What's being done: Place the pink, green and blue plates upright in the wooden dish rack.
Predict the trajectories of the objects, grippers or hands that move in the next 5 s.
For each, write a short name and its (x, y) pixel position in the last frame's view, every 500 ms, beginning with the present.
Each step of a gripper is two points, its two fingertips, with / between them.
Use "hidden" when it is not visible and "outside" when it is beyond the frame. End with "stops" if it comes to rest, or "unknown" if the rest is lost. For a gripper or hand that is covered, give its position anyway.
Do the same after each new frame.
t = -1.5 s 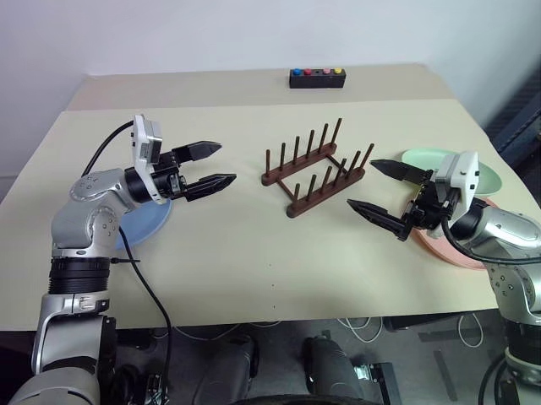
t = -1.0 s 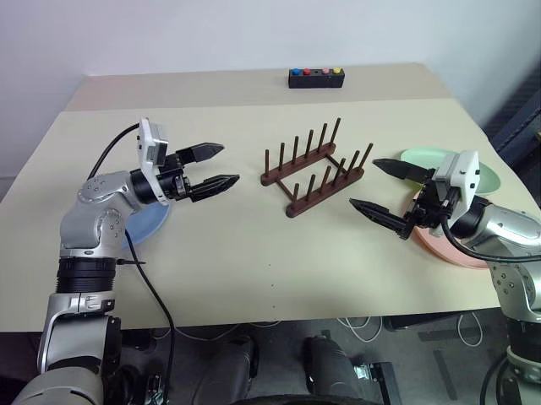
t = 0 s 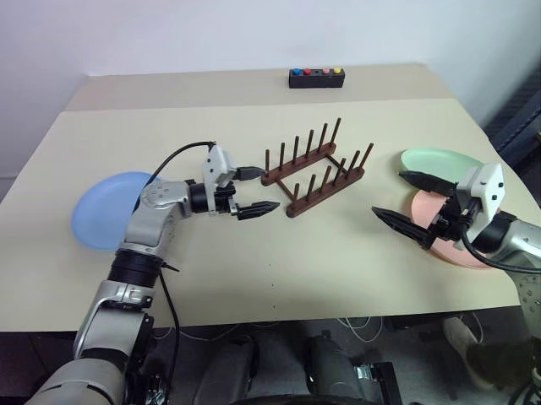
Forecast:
wooden dish rack: (315, 172) (316, 173) (317, 173) (322, 178) (330, 188) (337, 197) (331, 197) stops
left gripper: (266, 172)/(281, 204) (279, 185)/(295, 212) (292, 198)/(309, 220) (296, 209)/(307, 222) (295, 216)/(303, 229) (293, 223)/(300, 236) (282, 215)/(290, 234) (271, 206)/(280, 233) (271, 224)/(277, 239) (294, 251)/(297, 255) (305, 235)/(308, 238)
right gripper: (398, 173)/(371, 208) (405, 173)/(377, 208) (412, 174)/(383, 208) (422, 180)/(393, 214) (434, 193)/(406, 225) (446, 205)/(420, 237) (440, 203)/(414, 235) (433, 201)/(406, 233) (405, 216)/(390, 235) (380, 233)/(378, 236) (374, 228)/(372, 230)

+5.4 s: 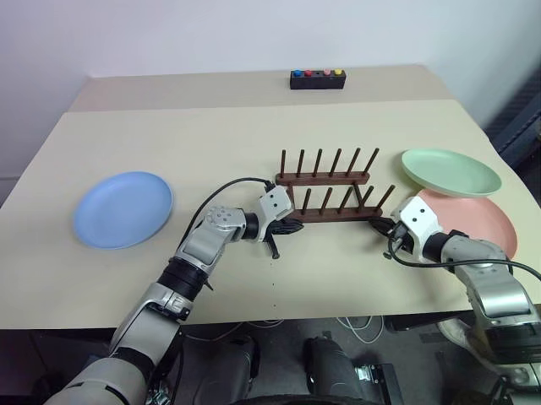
wooden dish rack: (329, 188) (325, 178) (320, 168) (317, 166) (317, 165) (317, 165) (317, 165) (318, 166) (322, 166) (321, 166) (318, 164)
pink plate: (463, 227) (463, 227) (461, 226) (457, 223) (456, 223) (456, 223) (456, 223) (457, 225) (456, 213) (439, 132) (423, 99)
green plate: (451, 173) (451, 173) (448, 171) (443, 168) (442, 168) (442, 168) (442, 168) (443, 169) (444, 174) (439, 176) (436, 174)
left gripper: (302, 224)/(304, 226) (300, 212)/(304, 215) (298, 201)/(301, 204) (296, 194)/(298, 197) (275, 172)/(282, 192) (267, 174)/(264, 206) (268, 173)/(268, 213) (269, 172)/(270, 213) (269, 172)/(272, 211) (269, 165)/(273, 205) (269, 157)/(275, 197)
right gripper: (370, 218)/(368, 220) (369, 203)/(366, 205) (367, 192)/(364, 194) (365, 189)/(362, 192) (391, 165)/(368, 186) (435, 210)/(406, 234) (445, 232)/(416, 252) (436, 244)/(428, 250) (450, 222)/(441, 228) (459, 140)/(455, 142) (451, 93)/(447, 94)

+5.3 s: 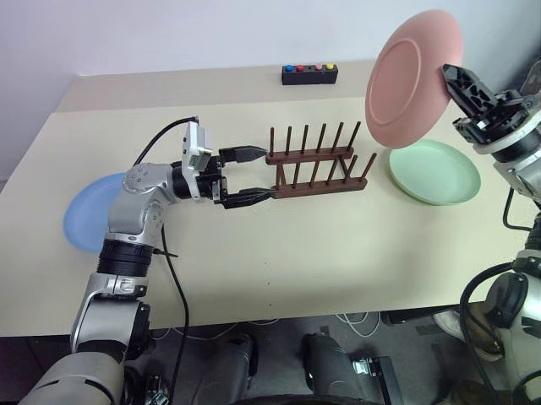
pink plate: (414, 79) (387, 101) (372, 121) (367, 130) stops
green plate: (434, 172) (434, 172) (434, 172) (434, 172) (434, 172) (435, 172) (437, 173) (443, 171) (470, 64) (420, 7) (375, 38)
left gripper: (268, 152)/(276, 192) (266, 151)/(275, 191) (265, 151)/(275, 192) (265, 151)/(275, 192) (267, 153)/(276, 193) (282, 167)/(294, 206) (297, 182)/(312, 219) (303, 188)/(320, 224) (298, 165)/(316, 199) (292, 152)/(311, 185) (290, 150)/(310, 183)
right gripper: (446, 65)/(442, 66) (414, 90)/(410, 91) (396, 112)/(392, 113) (400, 112)/(393, 116) (422, 111)/(405, 120) (419, 146)/(406, 153) (415, 181)/(406, 187) (418, 182)/(412, 186) (463, 53)/(457, 56) outside (400, 21)/(395, 22)

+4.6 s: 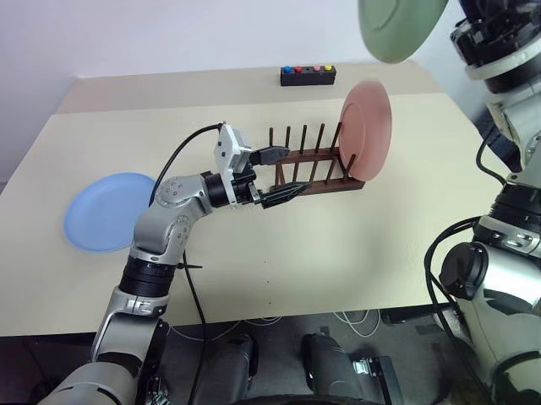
green plate: (406, 0) (368, 47) (345, 74) (334, 94) (330, 111) (326, 127) (325, 132) stops
left gripper: (291, 150)/(310, 183) (290, 149)/(310, 183) (291, 152)/(310, 186) (291, 154)/(310, 186) (292, 154)/(310, 186) (293, 153)/(311, 186) (294, 152)/(312, 186) (294, 153)/(313, 186) (292, 152)/(311, 185) (251, 140)/(272, 170) (171, 163)/(171, 182)
right gripper: outside (400, 21)/(395, 22) (370, 56)/(366, 57) (353, 80)/(349, 80) (345, 97)/(340, 98) (340, 110)/(332, 110) (341, 114)/(323, 120) (348, 111)/(321, 126) (370, 91)/(337, 114) (365, 108)/(344, 147) (335, 143)/(325, 187)

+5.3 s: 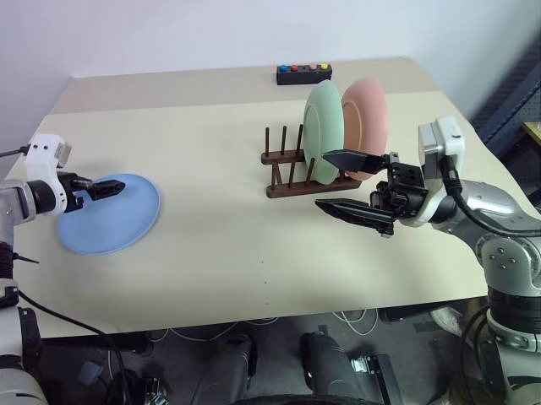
blue plate: (109, 213) (109, 213) (109, 213) (112, 212) (122, 211) (147, 179) (179, 120) (217, 63) (246, 43) (277, 42) (286, 42)
left gripper: (125, 185)/(110, 195) (91, 200)/(78, 210) (78, 210)/(64, 223) (92, 221)/(79, 227) (87, 217)/(84, 220) (112, 189)/(110, 192) (140, 139)/(139, 143) (173, 90)/(174, 95) (201, 77)/(202, 81) (223, 69)/(225, 74) (224, 80)/(223, 85)
right gripper: (321, 155)/(314, 201) (321, 152)/(312, 197) (320, 153)/(311, 198) (323, 155)/(311, 198) (324, 154)/(312, 197) (322, 152)/(309, 196) (298, 145)/(289, 154) (272, 139)/(270, 104) (262, 136)/(262, 87) (270, 128)/(267, 96) (280, 89)/(279, 79)

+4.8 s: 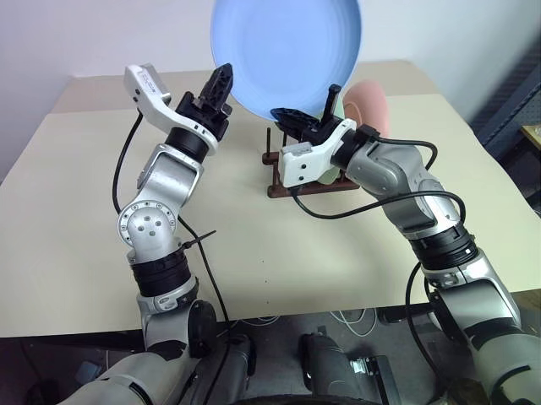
blue plate: (286, 42) hidden hidden (286, 46) (284, 81) (290, 97) (290, 95) (286, 98) (282, 107) (284, 123) (281, 134)
left gripper: (230, 63)/(232, 69) (214, 104)/(210, 108) (195, 126)/(209, 128) (205, 139)/(226, 154) (206, 148)/(227, 176) (199, 151)/(220, 184) (195, 149)/(217, 182) stops
right gripper: (274, 121)/(270, 111) (289, 41)/(292, 33) outside (302, 4)/(297, 4) (294, 57)/(289, 58) (295, 79)/(291, 80) (295, 74)/(291, 75) (294, 74)/(289, 75) (289, 84)/(284, 85) (288, 94)/(284, 95) (284, 93)/(275, 92)

